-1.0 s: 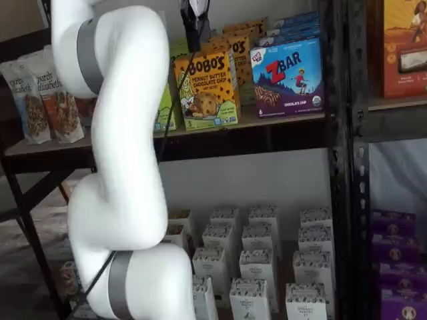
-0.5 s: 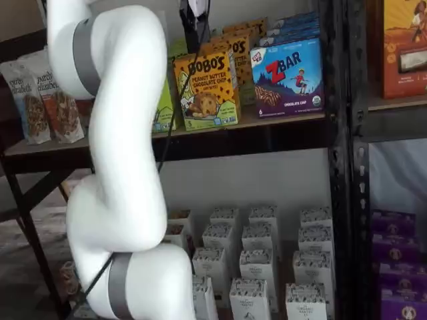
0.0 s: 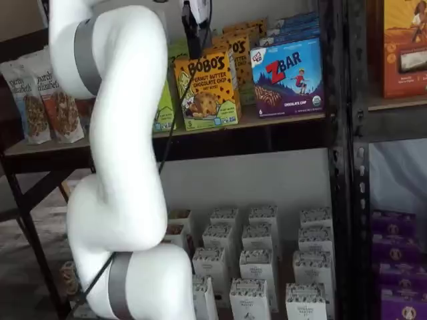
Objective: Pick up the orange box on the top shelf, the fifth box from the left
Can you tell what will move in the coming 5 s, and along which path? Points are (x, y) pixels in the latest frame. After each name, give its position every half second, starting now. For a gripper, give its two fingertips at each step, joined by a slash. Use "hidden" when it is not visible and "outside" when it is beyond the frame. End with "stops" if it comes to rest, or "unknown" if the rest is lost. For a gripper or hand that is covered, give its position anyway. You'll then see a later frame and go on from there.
gripper: (197, 56)/(207, 46) (200, 62)/(209, 53) (200, 68)/(210, 58) (201, 72)/(210, 62) (201, 77)/(210, 67) (203, 77)/(210, 69) (203, 76)/(210, 69) (204, 76)/(209, 69) (205, 76)/(209, 71) (205, 76)/(210, 71) (205, 72)/(209, 67)

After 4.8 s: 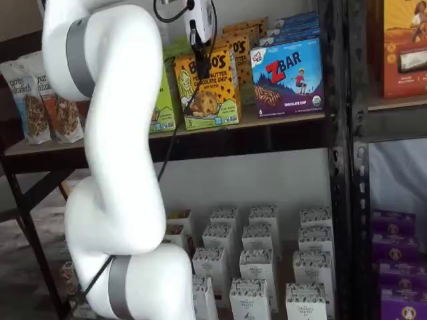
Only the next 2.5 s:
orange Bobo's peanut butter chocolate chip box: (208, 88) (205, 77) (195, 70) (189, 76) (184, 90) (179, 105)
gripper: (205, 75)/(210, 70) (202, 64)/(206, 58) (193, 57)/(197, 51) (184, 60)/(190, 56) (177, 71)/(184, 66) (174, 86)/(180, 80)

